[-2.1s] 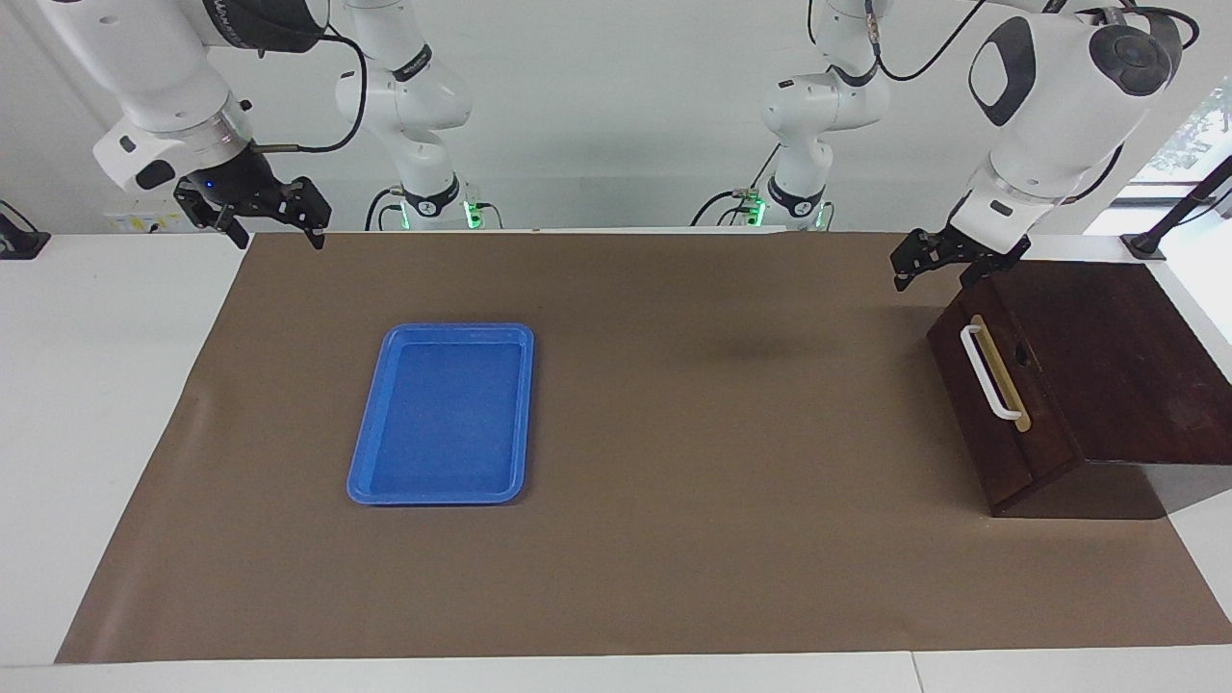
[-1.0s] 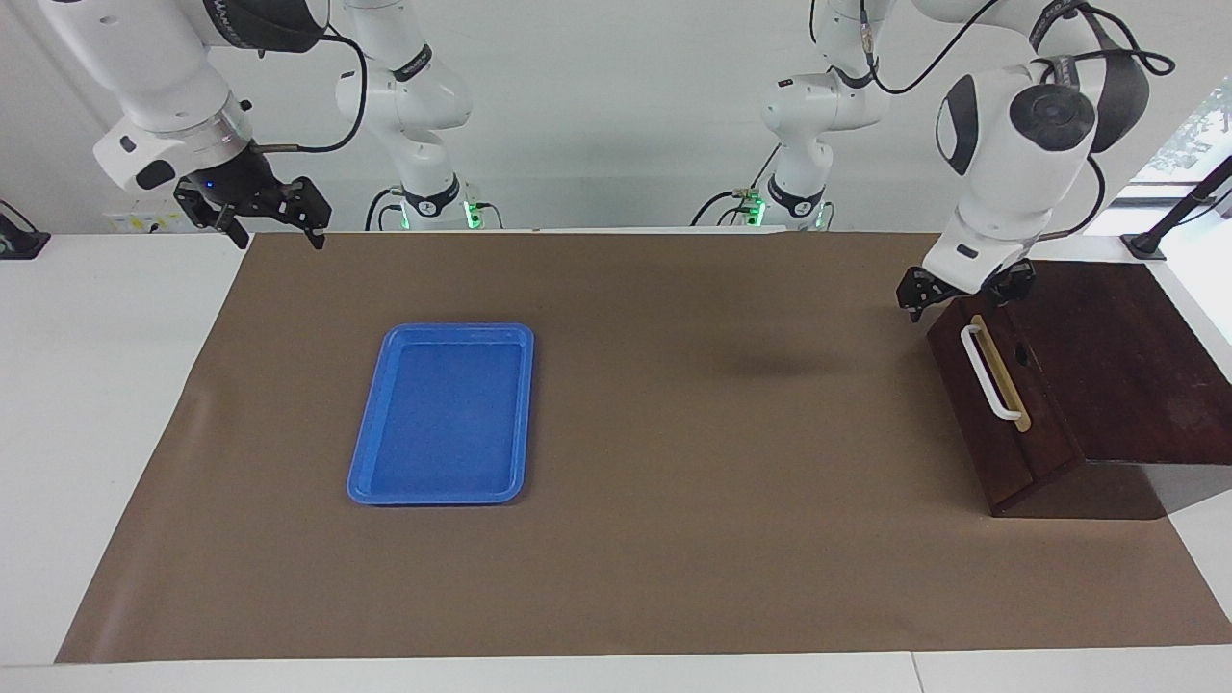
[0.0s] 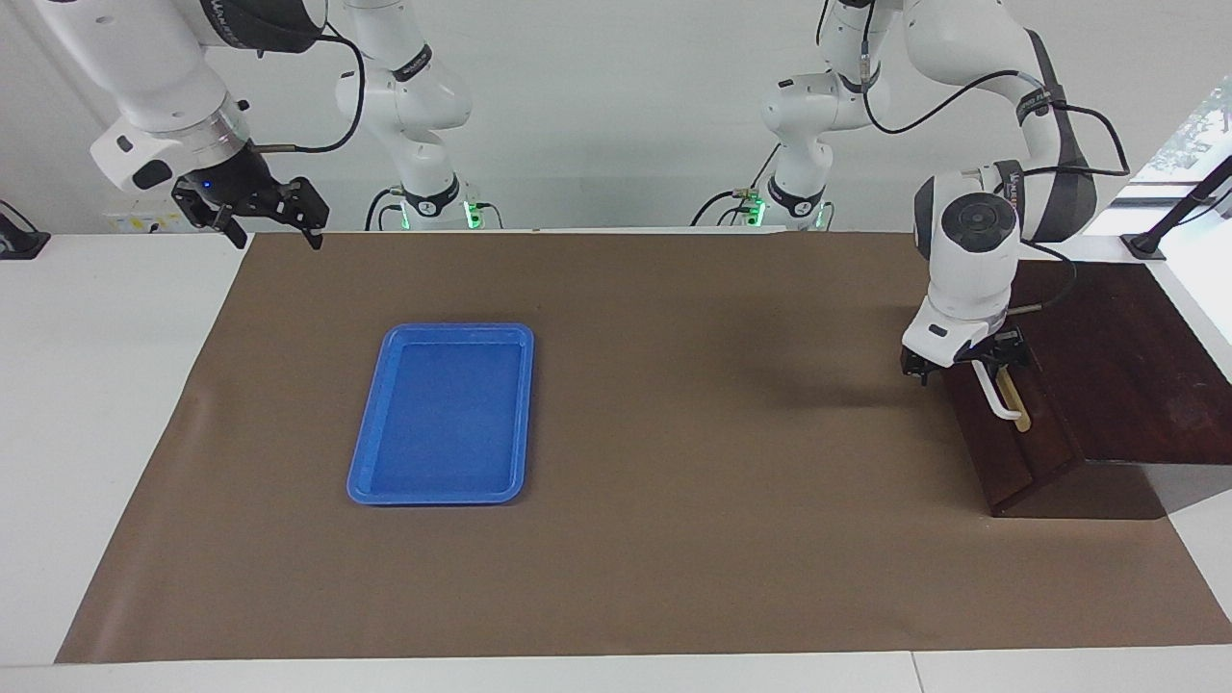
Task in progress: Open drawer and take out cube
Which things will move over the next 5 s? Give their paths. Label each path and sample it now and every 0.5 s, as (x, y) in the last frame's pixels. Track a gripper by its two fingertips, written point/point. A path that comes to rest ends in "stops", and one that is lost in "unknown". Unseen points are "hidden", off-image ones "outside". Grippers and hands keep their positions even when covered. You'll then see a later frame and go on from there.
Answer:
yellow cube: hidden hidden (1032, 372) (1011, 372) (985, 372) (964, 372) stops
wooden drawer with white handle: (1016, 383) (1016, 383) (1010, 383) (994, 381) (979, 379) (968, 379) stops
robot's left gripper: (927, 381)/(991, 373) (926, 385)/(988, 378) (915, 388)/(977, 383) (886, 390)/(947, 388) (860, 389)/(920, 389) (842, 387)/(902, 389) (848, 379)/(910, 380) (876, 351)/(943, 343) (955, 362)/(990, 326) (1005, 373)/(998, 322) (1017, 384)/(991, 333)

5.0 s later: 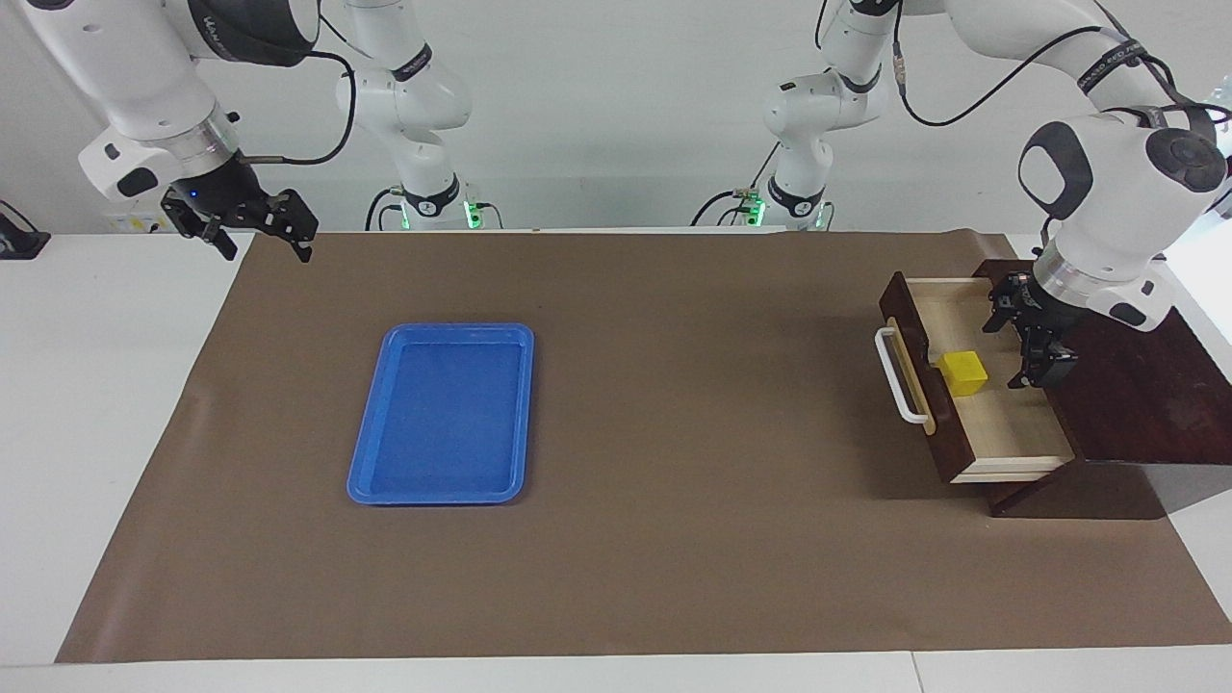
yellow cube: (962, 372) (962, 372) (962, 372) (962, 372) (964, 363) (929, 345) (844, 343) (781, 343) (760, 346) (749, 349) (747, 350)
robot's left gripper: (1018, 383)/(992, 333) (1001, 391)/(974, 341) (991, 396)/(965, 347) (981, 389)/(965, 359) (988, 386)/(972, 357) (966, 357)/(951, 326) (842, 355)/(831, 324) (791, 356)/(779, 325) (782, 362)/(771, 332) (773, 365)/(761, 336) (768, 365)/(756, 336)
robot's right gripper: (235, 255)/(305, 256) (239, 254)/(308, 256) (240, 259)/(309, 260) (250, 266)/(316, 270) (348, 284)/(398, 301) (504, 314)/(532, 347) (610, 310)/(627, 349) (658, 326)/(670, 371) (701, 353)/(709, 404) (730, 339)/(740, 390) (736, 333)/(748, 382)

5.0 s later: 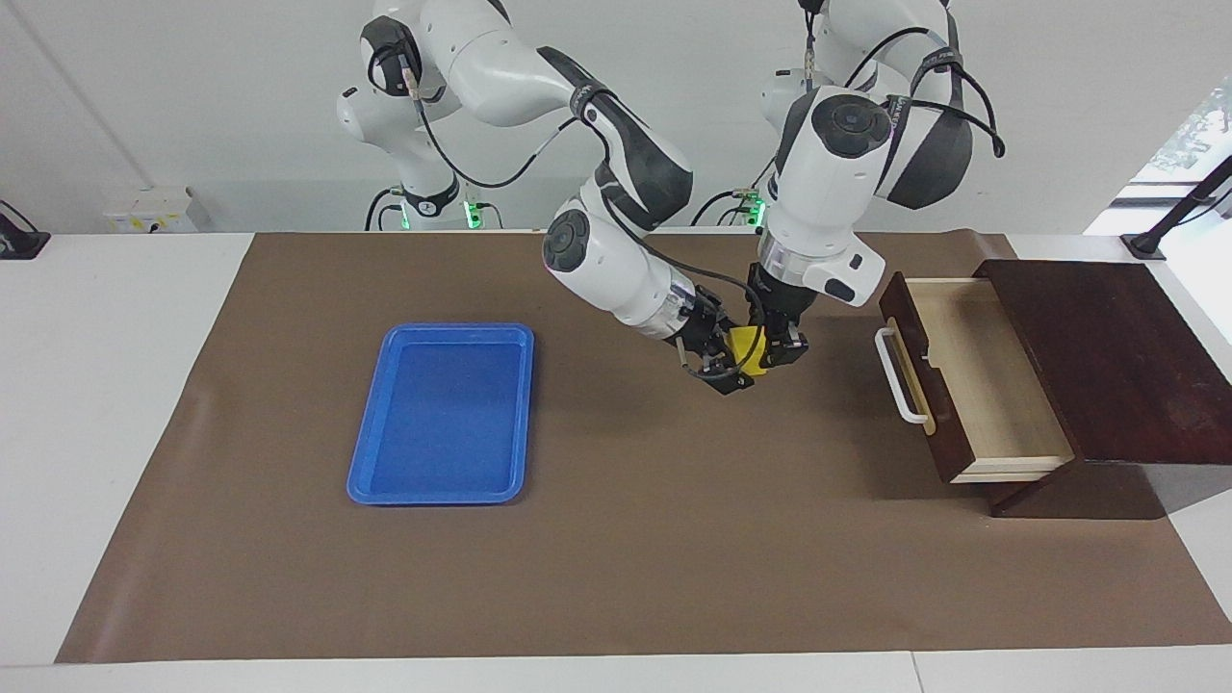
yellow cube: (747, 350) (747, 350) (739, 350) (735, 351) (693, 366) (568, 414) (491, 436) (485, 432) (481, 429) (484, 431) (489, 436)
wooden drawer with white handle: (966, 379) (966, 379) (966, 379) (966, 379) (966, 379) (966, 379) (970, 379) (987, 378) (1005, 378) (1017, 381) (1018, 382)
robot's left gripper: (768, 365)/(756, 336) (767, 365)/(755, 336) (761, 365)/(749, 336) (766, 371)/(749, 332) (794, 384)/(774, 333) (872, 392)/(854, 341) (927, 391)/(912, 340) (949, 388)/(936, 336) (999, 382)/(986, 331) (1030, 378)/(1012, 328) (1020, 379)/(1005, 329)
robot's right gripper: (736, 333)/(748, 383) (737, 340)/(748, 382) (734, 352)/(742, 381) (730, 353)/(738, 382) (704, 363)/(710, 394) (559, 418)/(556, 454) (493, 432)/(491, 464) (486, 428)/(485, 458) stops

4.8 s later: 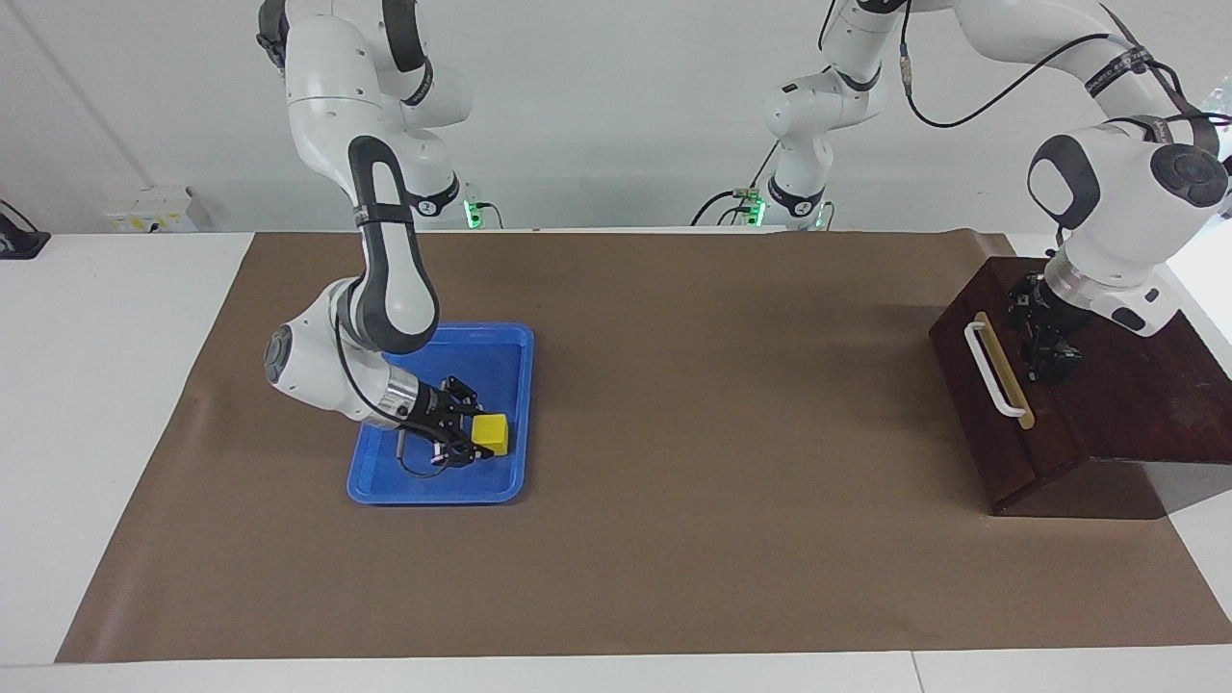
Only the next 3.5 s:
robot's left gripper: (1027, 378)/(1010, 328) (996, 375)/(984, 325) (973, 347)/(984, 303) (977, 304)/(1025, 281) (933, 298)/(987, 282) (906, 291)/(968, 285) (900, 279)/(963, 276) (900, 278)/(963, 276)
robot's right gripper: (491, 422)/(490, 454) (491, 420)/(490, 455) (483, 401)/(483, 442) (410, 320)/(424, 369) (309, 293)/(370, 307) (261, 291)/(334, 283) (259, 265)/(328, 258) (249, 276)/(319, 270)

